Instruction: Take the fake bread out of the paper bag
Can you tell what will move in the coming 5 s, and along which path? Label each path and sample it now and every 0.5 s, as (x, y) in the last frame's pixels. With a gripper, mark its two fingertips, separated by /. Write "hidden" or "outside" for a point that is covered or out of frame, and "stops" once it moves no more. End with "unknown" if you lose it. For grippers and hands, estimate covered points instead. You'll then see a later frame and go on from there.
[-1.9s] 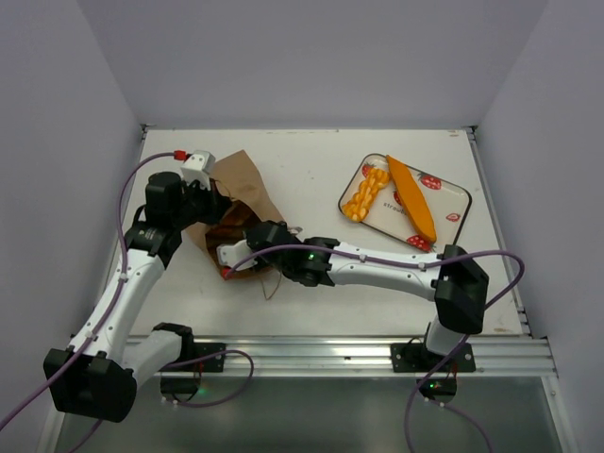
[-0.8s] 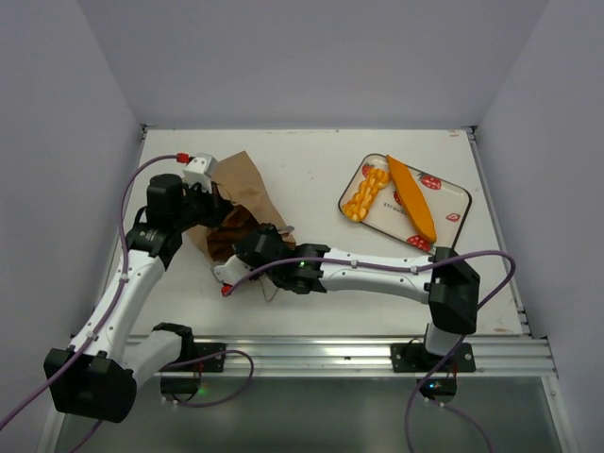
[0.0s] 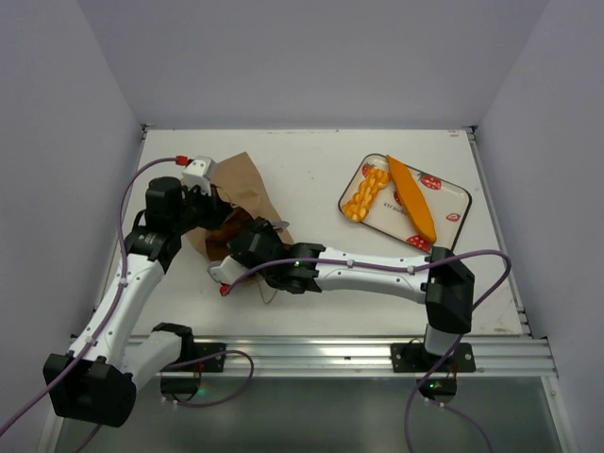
tall round bread: (225, 231) (226, 234) (228, 235) (234, 240) (242, 242) (251, 240) (261, 236) (263, 233) (261, 232) (263, 235) (260, 239)
metal tongs: (250, 231) (251, 234) (258, 236) (275, 241) (288, 245) (297, 245) (308, 238) (311, 234) (299, 234) (303, 236) (304, 237)
robot's left gripper: (231, 208)/(231, 208) (230, 212)/(230, 212) (230, 212)/(230, 212) (231, 212)/(232, 212) (233, 207)/(233, 207) (236, 200)/(237, 200) (236, 197)/(236, 197) stops
robot's right gripper: (265, 231)/(257, 219) (265, 235)/(258, 227) (268, 236)/(264, 230) (285, 241)/(281, 234) (296, 250)/(293, 243) (299, 253)/(296, 245) (308, 241)/(306, 233) (309, 237)/(308, 229) (301, 238)/(300, 230) (310, 242)/(308, 230) (314, 246)/(312, 232)

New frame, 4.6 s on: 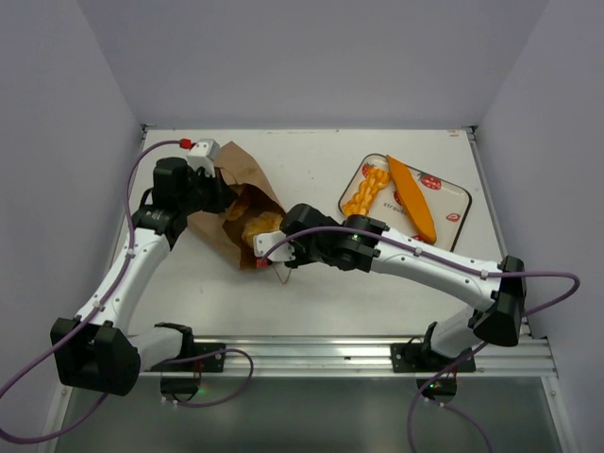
tall round bread: (263, 235) (259, 239) (255, 244) (263, 245) (281, 244) (332, 208) (402, 170) (442, 182) (446, 193) stops
metal tongs: (304, 237) (304, 236) (304, 236) (312, 238) (327, 242) (371, 221) (429, 193) (454, 200) (454, 205) (451, 213) (449, 210)
robot's right gripper: (312, 244)/(310, 231) (314, 246)/(312, 232) (315, 245)/(315, 242) (320, 237)/(320, 233) (354, 251)/(354, 246) (402, 235)/(404, 230) (448, 209)/(452, 205) (476, 214)/(480, 211) (476, 220)/(480, 217) (468, 235)/(479, 226) (465, 225)/(478, 216)

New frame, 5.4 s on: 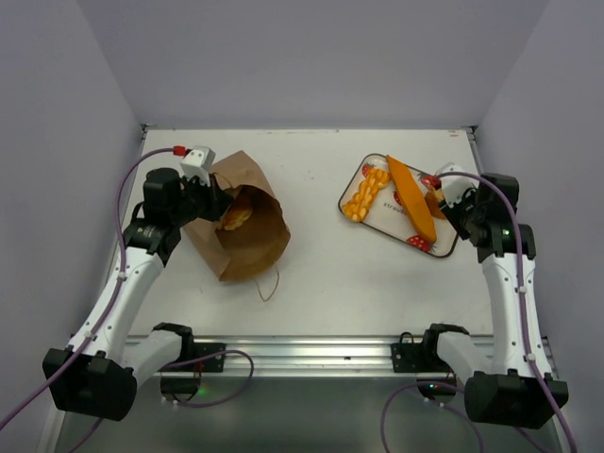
brown paper bag: (237, 217) (252, 213) (270, 206) (275, 205) (272, 206) (273, 208) (273, 210) (273, 211) (275, 210) stops
flat ring-shaped bread: (233, 211) (247, 208) (267, 202) (273, 202) (272, 203) (272, 205) (273, 207) (275, 208) (276, 213) (281, 225) (294, 243)
metal tongs: (447, 206) (392, 211) (358, 222) (319, 244) (309, 229) (309, 225) (303, 225) (299, 225) (305, 229) (316, 240) (331, 253)
robot's left gripper: (232, 198)/(233, 198) (246, 196)/(246, 197) (269, 187)/(269, 187) (275, 184)/(276, 184) (274, 184)/(274, 184) (274, 188)/(274, 188) (275, 188)/(275, 188) stops
robot's right gripper: (460, 221)/(471, 213) (420, 219)/(427, 212) (384, 236)/(388, 226) (335, 251)/(336, 241) (322, 238)/(321, 227) (317, 236)/(315, 224) (314, 239)/(312, 226) (310, 236)/(307, 225) (314, 234)/(313, 229) (334, 243)/(333, 236) (360, 260)/(359, 253)

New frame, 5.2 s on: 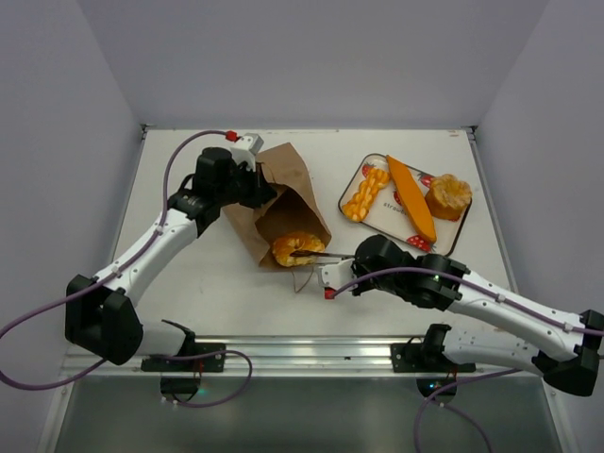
brown paper bag: (278, 206) (278, 201) (276, 194) (273, 186) (268, 191) (264, 202) stops
flat ring-shaped bread: (298, 248) (309, 242) (329, 227) (352, 209) (372, 199) (389, 194) (384, 195) (379, 196) stops
metal tongs: (336, 257) (349, 252) (366, 242) (385, 230) (398, 220) (406, 215) (403, 217) (399, 220) (393, 224) (388, 225) (369, 231)
robot's left gripper: (275, 193)/(276, 193) (274, 189)/(274, 189) (273, 176)/(273, 176) (266, 169)/(266, 169) (260, 172)/(260, 172) (256, 183)/(256, 183) (257, 187)/(257, 187) stops
robot's right gripper: (361, 262)/(360, 255) (378, 261)/(378, 253) (403, 257)/(405, 250) (419, 249)/(421, 242) (422, 238)/(424, 232) (427, 230)/(430, 225) (415, 236)/(419, 228) (409, 244)/(416, 229) (410, 234)/(419, 220) (405, 237)/(413, 225) (393, 246)/(398, 235)

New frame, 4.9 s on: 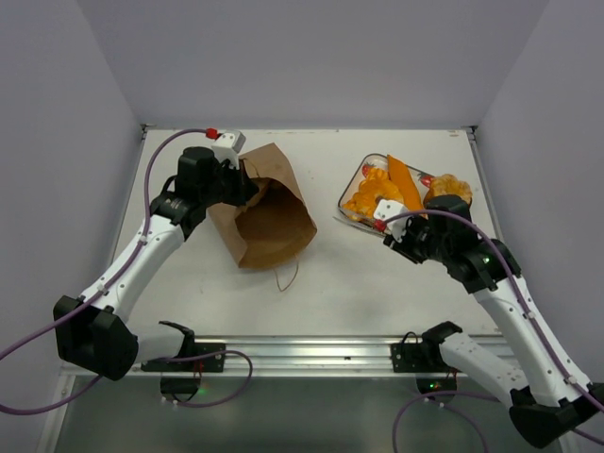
brown paper bag: (262, 207) (270, 204) (282, 203) (296, 198) (301, 195) stops
metal tongs: (374, 229) (328, 250) (312, 220) (323, 205) (323, 210) (321, 210) (319, 210) (317, 208) (317, 207) (315, 206) (310, 205)
robot's left gripper: (257, 188)/(257, 188) (266, 190)/(266, 190) (286, 182)/(286, 182) (299, 177)/(299, 177) (302, 175)/(302, 175) (304, 176)/(304, 176) (305, 181)/(305, 181) stops
robot's right gripper: (396, 244)/(401, 233) (362, 257)/(364, 246) (334, 231)/(338, 221) (344, 219)/(350, 212) (340, 223)/(347, 219) (333, 219)/(341, 218) (327, 219)/(336, 219) (323, 216)/(332, 217) (322, 213)/(331, 213) (322, 213)/(332, 214) (315, 208)/(327, 210)

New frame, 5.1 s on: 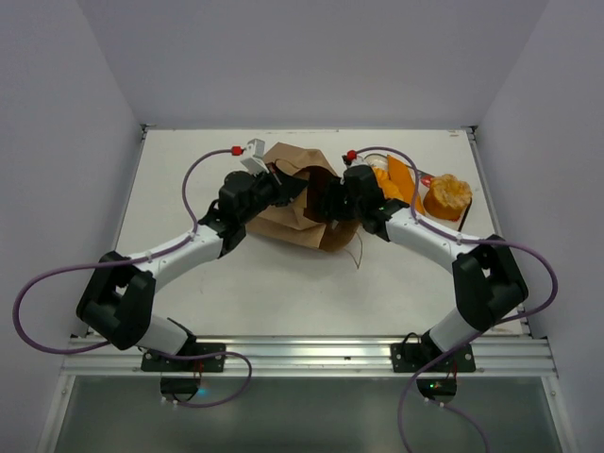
brown paper bag: (302, 197) (305, 197) (309, 197) (307, 197) (309, 198) (310, 198) (310, 199) (312, 200) stops
metal tongs: (310, 205) (312, 204) (315, 205) (313, 205) (317, 204) (319, 205) (323, 207) (325, 208) stops
robot's left gripper: (307, 182)/(307, 181) (309, 175)/(310, 175) (316, 176)/(316, 176) (315, 181)/(315, 181) (314, 181)/(314, 181) (313, 180)/(313, 180) (313, 180)/(313, 180) (318, 182)/(318, 182) (324, 186)/(324, 186) stops
robot's right gripper: (314, 207)/(326, 208) (317, 209)/(329, 210) (320, 204)/(332, 204) (320, 207)/(332, 208) (322, 203)/(333, 204) (325, 203)/(336, 205) (328, 207)/(340, 209) (330, 209)/(343, 211) (334, 214)/(346, 215) (336, 216)/(349, 218) (332, 219)/(342, 222)

